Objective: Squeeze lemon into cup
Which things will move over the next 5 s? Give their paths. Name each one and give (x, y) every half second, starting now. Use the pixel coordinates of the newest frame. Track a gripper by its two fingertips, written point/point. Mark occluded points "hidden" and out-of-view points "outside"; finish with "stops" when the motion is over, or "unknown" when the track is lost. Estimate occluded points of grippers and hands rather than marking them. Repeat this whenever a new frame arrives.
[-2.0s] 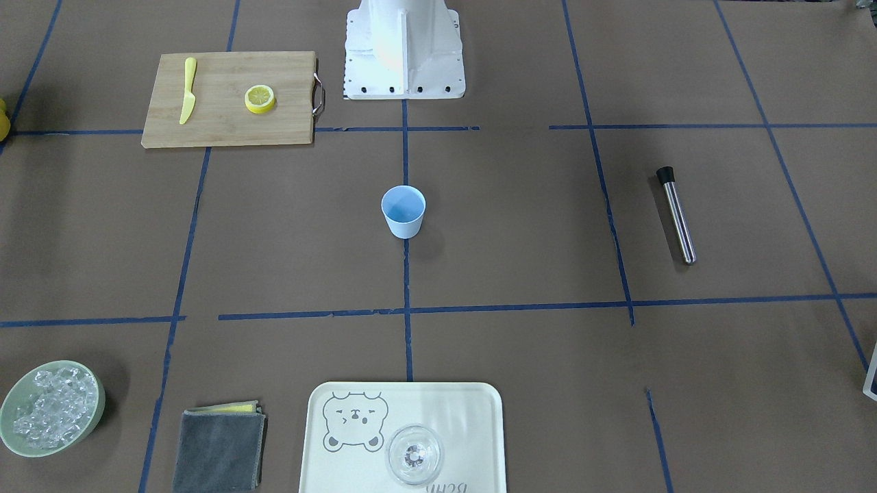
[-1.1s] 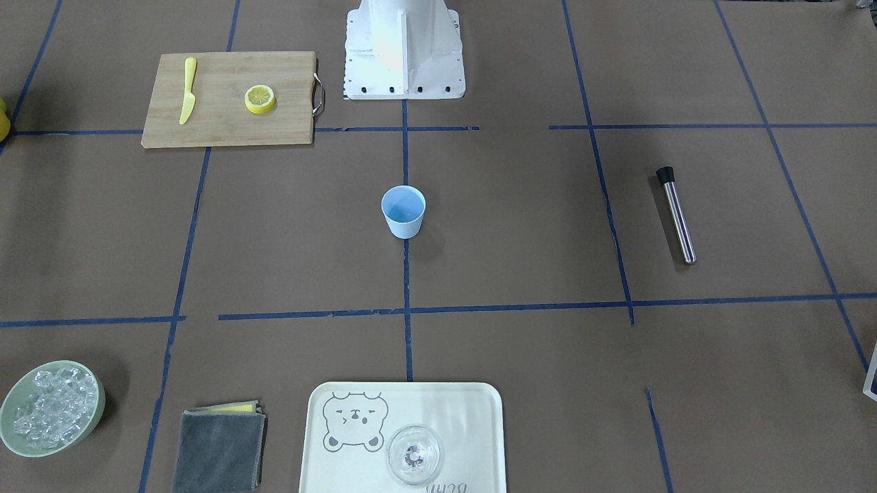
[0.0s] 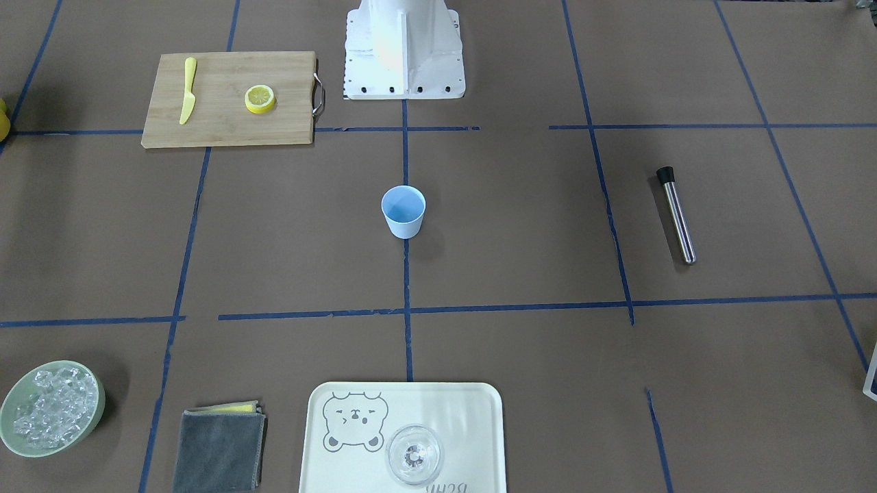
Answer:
robot's right gripper: outside (50, 114)/outside (156, 94)/(110, 104) (232, 83)/(188, 89) (256, 77)/(213, 83) (271, 76)/(230, 81) (278, 90)/(237, 91) (278, 93)/(238, 93) (284, 99)/(245, 98) stops

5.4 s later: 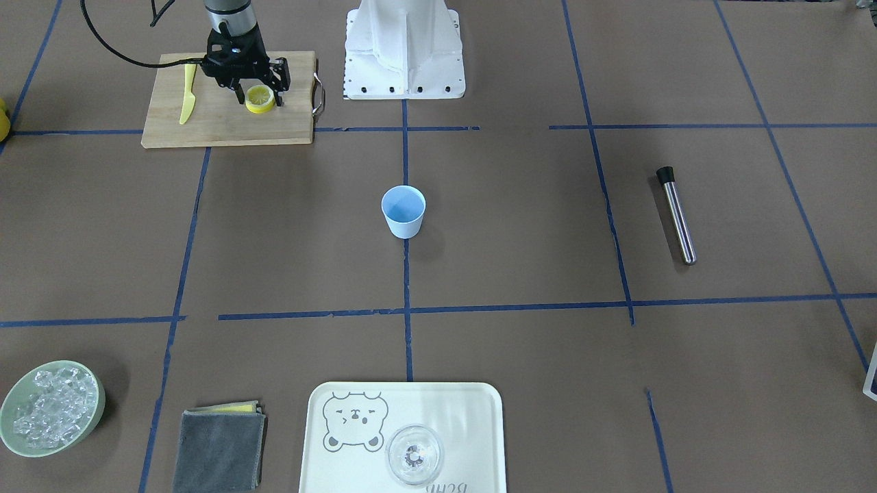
yellow lemon slice: (259, 96) (260, 96) (259, 94) (258, 92) (278, 101) (310, 123) (355, 159) (393, 190) (397, 194) (401, 198) (404, 212)
robot's right gripper: (279, 106)/(243, 103) (276, 106)/(248, 104) (271, 101)/(251, 99) (270, 97)/(250, 96) (286, 100)/(264, 99) (328, 129)/(307, 128) (373, 167)/(351, 165) (409, 196)/(386, 193) (417, 208)/(393, 205) (418, 207)/(390, 203) (421, 205)/(382, 200)

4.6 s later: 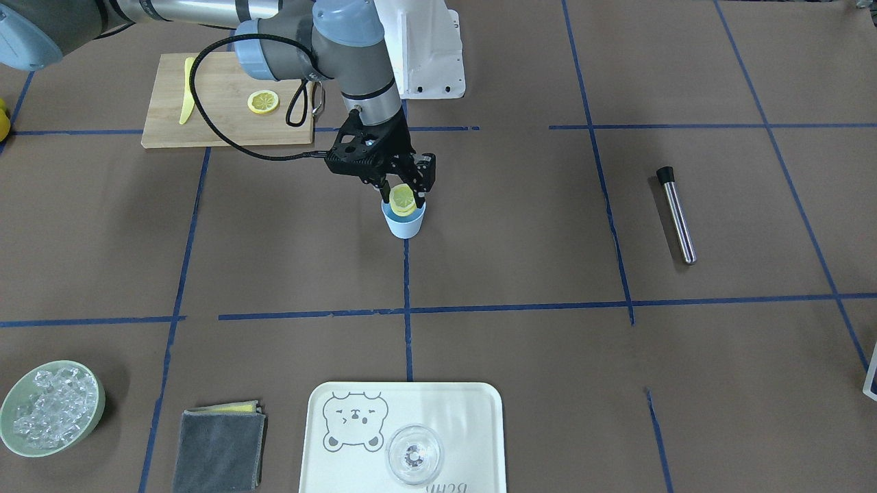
steel muddler with black tip: (676, 215) (676, 215) (676, 215) (676, 215) (676, 215) (676, 215) (676, 215) (676, 215) (673, 214) (670, 211) (643, 199)
robot's left gripper: outside outside outside/(850, 168) (790, 214)/(741, 201) (734, 235)/(688, 227) (724, 239)/(680, 235) (718, 237)/(674, 237) (713, 238)/(669, 238) (698, 236)/(658, 235) (681, 236)/(667, 236) (664, 225)/(650, 223)
robot's right gripper: (418, 206)/(390, 203) (422, 205)/(381, 199) (406, 202)/(361, 196) (302, 188)/(255, 184) (212, 171)/(161, 170) (203, 169)/(152, 167) stops

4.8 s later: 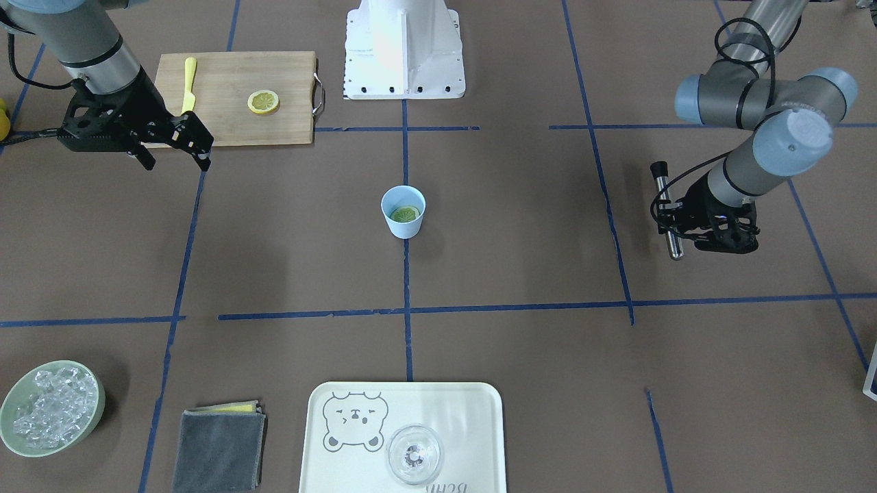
steel muddler with black tip: (667, 210) (595, 178) (523, 146) (465, 151) (413, 171) (400, 180) (401, 186) (402, 190) (402, 192) (402, 190) (394, 175)
robot's left gripper: (674, 232)/(660, 230) (643, 204)/(627, 199) (543, 167)/(526, 157) (440, 164)/(424, 151) (401, 180)/(385, 169) (404, 183)/(387, 173) (402, 184)/(385, 176) (403, 191)/(387, 184) stops
robot's right gripper: (206, 168)/(155, 167) (203, 166)/(152, 165) (199, 167)/(148, 165) (187, 168)/(136, 165) (172, 164)/(121, 159) stops

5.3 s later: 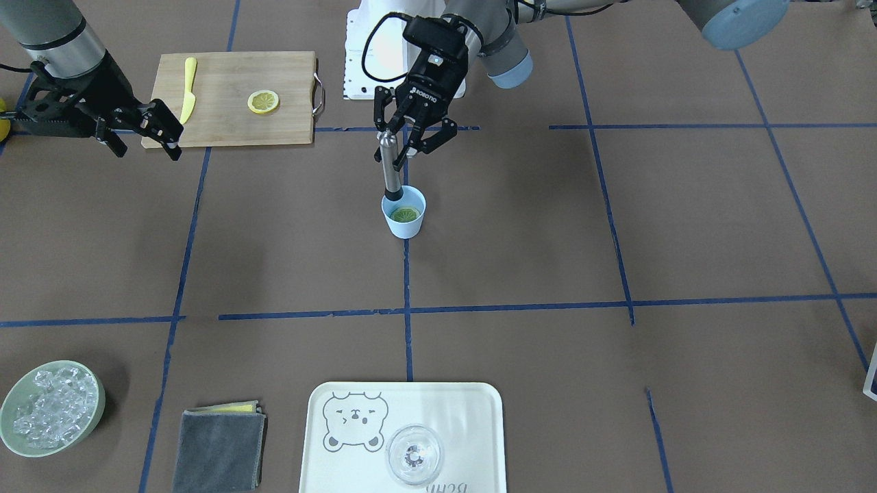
steel muddler with black tip: (391, 167) (422, 166) (454, 164) (494, 164) (581, 170) (668, 176) (681, 185) (684, 194) (685, 199) stops
robot's left gripper: (394, 169)/(378, 161) (375, 136)/(359, 127) (396, 164)/(382, 153) (497, 183)/(482, 174) (612, 202)/(597, 199) (684, 199)/(669, 197) (693, 205)/(679, 205) (694, 217)/(681, 217) (696, 220)/(682, 220) (712, 220)/(676, 220) (787, 219)/(735, 211)
robot's right gripper: (177, 157)/(126, 154) (173, 150)/(122, 147) (171, 150)/(120, 147) (169, 151)/(118, 147) (166, 150)/(116, 146) (166, 150)/(115, 145) (166, 150)/(116, 145) (167, 148)/(116, 144) (168, 147)/(117, 143) (168, 143)/(117, 139) (82, 148)/(32, 145)

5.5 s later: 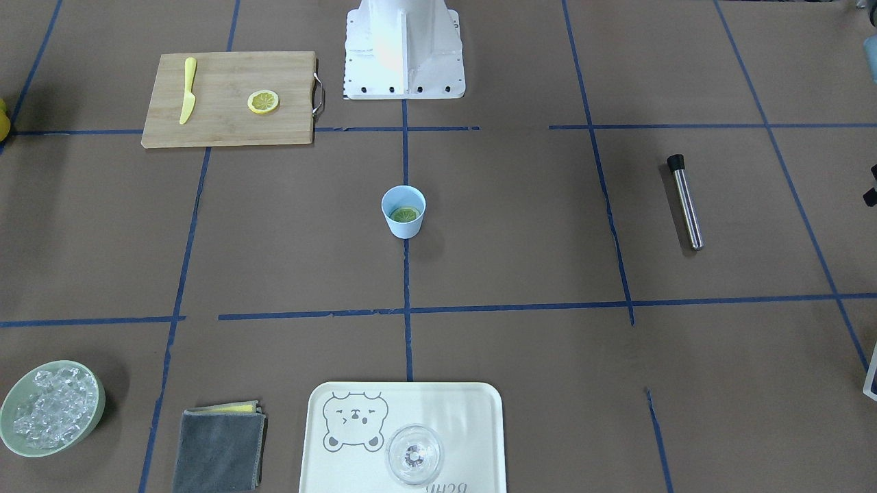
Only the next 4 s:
robot's left gripper: outside/(863, 203) outside outside outside/(876, 145) outside outside/(872, 160) outside/(873, 160) outside/(876, 169) outside

